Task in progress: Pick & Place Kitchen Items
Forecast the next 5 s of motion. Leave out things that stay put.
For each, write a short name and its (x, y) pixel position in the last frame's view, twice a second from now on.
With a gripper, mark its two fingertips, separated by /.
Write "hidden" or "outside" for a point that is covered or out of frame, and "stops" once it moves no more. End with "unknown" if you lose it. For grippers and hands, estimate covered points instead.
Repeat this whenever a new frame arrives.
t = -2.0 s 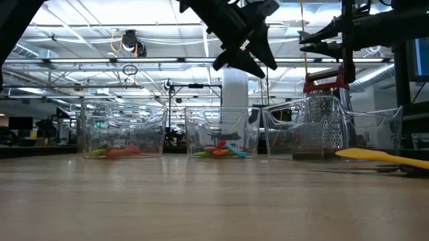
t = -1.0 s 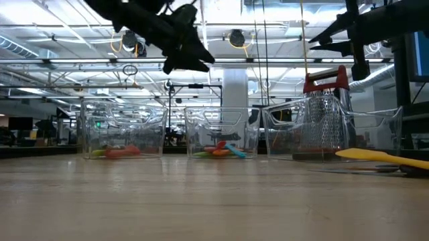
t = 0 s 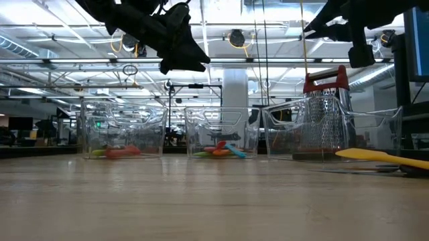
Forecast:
robot's left gripper: (206, 70)/(210, 62) (208, 68)/(211, 59) (209, 66)/(212, 57) (209, 66)/(212, 57) (209, 66)/(212, 57) (210, 64)/(213, 56) (209, 66)/(212, 58) (208, 68)/(211, 60) (208, 68)/(211, 61) (208, 67)/(211, 59) (211, 61)/(214, 51)
robot's right gripper: (306, 32)/(307, 35) (298, 32)/(299, 35) (279, 20)/(280, 24) (303, 32)/(306, 34) (318, 50)/(322, 51) (328, 76)/(332, 77) (320, 110)/(324, 112) (314, 119)/(320, 122) (308, 117)/(316, 121) (311, 96)/(311, 96) (325, 56)/(325, 56)

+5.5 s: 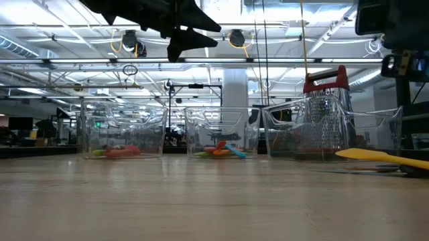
robot's left gripper: (218, 45)/(221, 31) (218, 43)/(221, 28) (212, 57)/(215, 44) (208, 65)/(211, 54) stops
robot's right gripper: (394, 40)/(394, 41) (396, 56)/(396, 58) outside/(425, 55) outside outside (417, 82)/outside (417, 108)/outside (410, 143)/outside outside outside outside

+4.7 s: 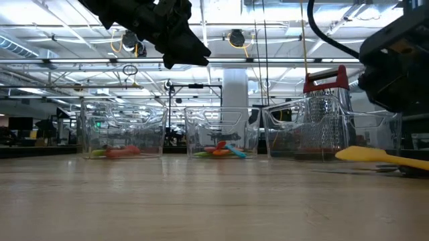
yellow spatula: (392, 159) (395, 159) (395, 159) (396, 159) (395, 159) (389, 146) (371, 101) (318, 43) (257, 19) (239, 17) (239, 29)
robot's left gripper: (209, 64)/(210, 55) (209, 64)/(210, 55) (209, 64)/(210, 55) (209, 64)/(210, 55) (209, 64)/(210, 55) (209, 64)/(211, 55) (209, 63)/(211, 54) (209, 64)/(212, 52) (206, 62)/(210, 50) (180, 42)/(181, 31) (157, 47)/(158, 36)
robot's right gripper: outside outside outside outside outside (422, 154)/(426, 156) (393, 105)/(396, 108) (312, 33)/(313, 37) (258, 20)/(258, 24) (234, 0)/(234, 2) (238, 35)/(238, 36)

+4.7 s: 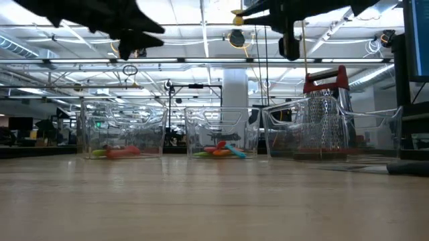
yellow spatula: (238, 17) (239, 36) (225, 52) (224, 95) (224, 112) (226, 115) (225, 118) (219, 143) stops
robot's left gripper: (167, 43)/(167, 31) (156, 53)/(158, 43) (154, 59)/(157, 50) stops
robot's right gripper: (240, 18)/(240, 19) (238, 40)/(239, 41) (227, 58)/(228, 59) (226, 102)/(227, 102) (229, 118)/(230, 118) (232, 120)/(233, 120) (230, 118)/(233, 120) (222, 111)/(228, 115) (208, 88)/(210, 90) (221, 40)/(221, 40) (306, 13)/(306, 14)

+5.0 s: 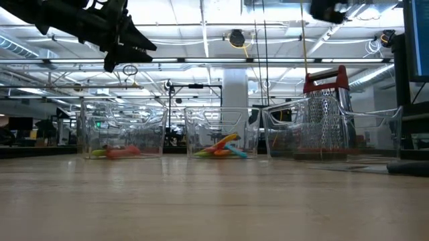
black-handled knife: (389, 169) (389, 169) (389, 169) (389, 169) (389, 169) (389, 169) (388, 169) (373, 160) (337, 137) (302, 114) (280, 100)
robot's left gripper: (154, 60)/(157, 49) (154, 59)/(158, 48) (156, 56)/(159, 44) (155, 57)/(159, 44) (156, 57)/(159, 44) (156, 56)/(159, 45) (156, 56)/(159, 45) (156, 57)/(159, 44) (155, 57)/(159, 44) (156, 51)/(159, 36) (155, 42)/(155, 25)
robot's right gripper: (306, 13)/(306, 14) (396, 8)/(396, 9) outside/(428, 52) outside outside outside outside outside outside (382, 135)/(376, 142) (276, 79)/(276, 91)

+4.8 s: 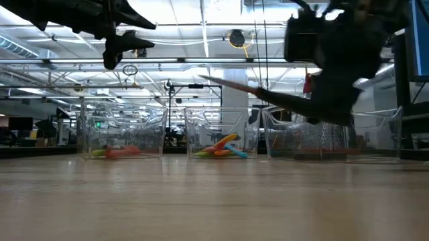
black-handled knife: (280, 100) hidden hidden hidden hidden hidden hidden hidden hidden (210, 15) (210, 11)
robot's left gripper: (156, 46)/(157, 30) (154, 38)/(152, 20) (175, 13)/outside (205, 10)/outside outside outside outside (233, 18)/(233, 9) (229, 41)/(230, 33) (219, 41)/(220, 34) (222, 36)/(224, 29)
robot's right gripper: (320, 112)/(317, 121) (225, 12)/(224, 26) outside outside outside outside outside outside outside outside/(257, 7) outside/(292, 0)

